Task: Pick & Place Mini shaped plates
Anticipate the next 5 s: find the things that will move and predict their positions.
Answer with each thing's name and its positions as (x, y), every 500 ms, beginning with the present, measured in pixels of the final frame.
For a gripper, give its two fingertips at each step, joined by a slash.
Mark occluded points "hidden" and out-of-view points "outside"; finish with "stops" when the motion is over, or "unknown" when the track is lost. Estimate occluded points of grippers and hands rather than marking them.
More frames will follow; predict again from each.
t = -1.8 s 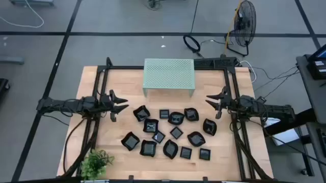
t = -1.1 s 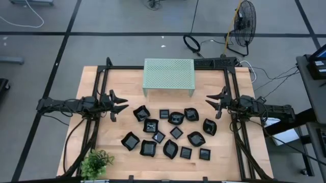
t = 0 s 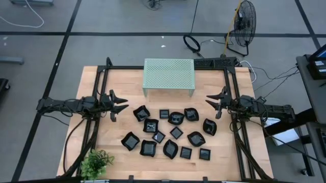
robot's right gripper: (206, 100)/(207, 97) (206, 100)/(207, 97) (206, 100)/(207, 97) (206, 100)/(207, 97) (206, 100)/(207, 97) (206, 100)/(207, 96) (206, 99)/(207, 97) (210, 102)/(209, 99) (201, 129)/(197, 122) (206, 151)/(207, 144) (207, 150)/(208, 143)

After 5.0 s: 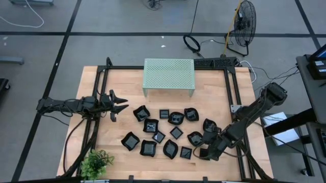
small black square plate: (205, 154) (205, 154) (205, 154) (207, 156) (206, 155) (194, 140) (183, 106) (187, 79) (186, 74) stops
robot's right gripper: (207, 150)/(208, 143) (206, 154)/(207, 147) (206, 150)/(206, 148) (209, 152)/(209, 151) (210, 153)/(210, 153) (196, 139)/(196, 139) (184, 103)/(184, 103) (192, 75)/(192, 75) (190, 74)/(190, 74) (190, 71)/(190, 71) (190, 72)/(191, 71)

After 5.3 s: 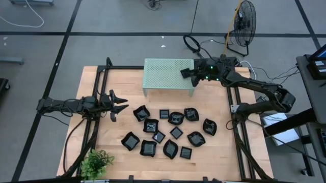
small black square plate: (186, 152) (186, 152) (186, 152) (186, 152) (186, 152) (186, 152) (186, 152) (186, 152) (185, 151) (180, 139) (172, 113)
robot's right gripper: (186, 74)/(188, 72) (182, 116)/(183, 110) (191, 145)/(190, 139) (186, 147)/(186, 142) (184, 150)/(184, 146) (185, 151)/(186, 146) (186, 149)/(187, 145) (186, 147)/(186, 147) (185, 147)/(185, 147) (181, 140)/(181, 140) (174, 112)/(174, 112)

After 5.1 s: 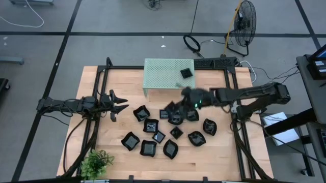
small black square plate: (171, 108) (176, 83) (183, 72) (184, 72) stops
robot's right gripper: (175, 104)/(175, 104) (180, 80)/(180, 80) (187, 71)/(187, 71) (188, 68)/(188, 68) (192, 68)/(192, 68) (189, 69)/(189, 69) (190, 70)/(190, 70) (190, 70)/(190, 70) (189, 71)/(190, 70) (186, 79)/(187, 78) (187, 108)/(187, 105)

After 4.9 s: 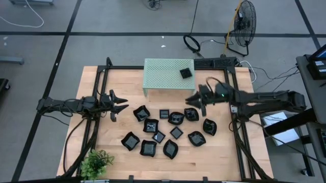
robot's left gripper: (128, 101)/(129, 105) (128, 101)/(129, 105) (128, 100)/(129, 105) (128, 100)/(128, 103) (130, 97)/(130, 100) (156, 106)/(158, 111) (165, 106)/(165, 113) (163, 107)/(164, 114) (163, 108)/(164, 115) (163, 110)/(164, 115) (163, 111)/(164, 114)
robot's right gripper: (186, 103)/(186, 101) (190, 113)/(189, 111) (192, 115)/(191, 112) (197, 112)/(196, 109) (199, 108)/(199, 105) stops

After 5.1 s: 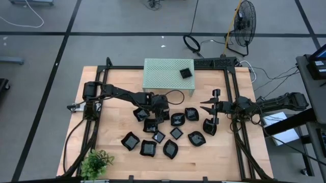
small black square plate: (165, 115) (165, 115) (165, 115) (165, 115) (165, 115) (167, 113) (172, 101) (176, 98) (179, 95) stops
robot's left gripper: (163, 111)/(164, 114) (164, 110)/(164, 113) (163, 110)/(163, 113) (162, 111)/(163, 113) (163, 111)/(163, 113) (163, 111)/(163, 111) (169, 97)/(169, 97) (175, 90)/(175, 90) (176, 91)/(176, 91) stops
robot's right gripper: (200, 107)/(200, 104) (200, 107)/(200, 104) (200, 107)/(200, 104) (200, 107)/(200, 104) (200, 107)/(200, 104) (200, 107)/(200, 104) (200, 107)/(200, 104) (198, 101)/(199, 95) (189, 99)/(191, 93) (181, 100)/(183, 94) (181, 99)/(182, 95)

